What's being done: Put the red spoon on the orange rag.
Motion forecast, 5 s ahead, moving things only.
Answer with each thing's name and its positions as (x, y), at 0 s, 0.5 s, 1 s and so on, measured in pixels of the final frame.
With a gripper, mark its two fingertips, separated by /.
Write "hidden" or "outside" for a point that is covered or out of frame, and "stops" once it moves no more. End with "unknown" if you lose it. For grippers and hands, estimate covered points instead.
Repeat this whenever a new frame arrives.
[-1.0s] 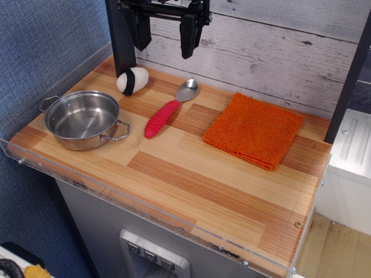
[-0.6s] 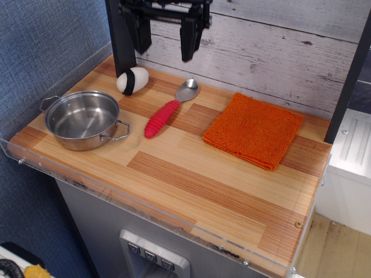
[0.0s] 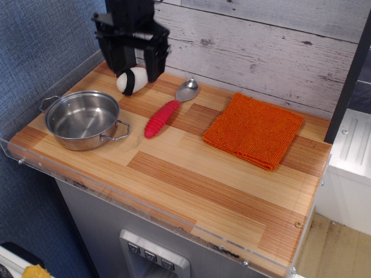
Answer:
red-handled spoon: (171, 108) (171, 108) (171, 108) (169, 108) (191, 108) (219, 108) (250, 118) (254, 123) (253, 127) (252, 130) (251, 133)
black robot gripper: (118, 74)/(153, 82) (121, 97)/(155, 107) (138, 112)/(171, 121) (149, 113)/(169, 120) (174, 114)/(192, 120) (202, 115)/(222, 121) (232, 125)/(253, 134) (237, 130)/(257, 139) (236, 134)/(256, 142) (207, 111)/(234, 120) (178, 89)/(212, 98)

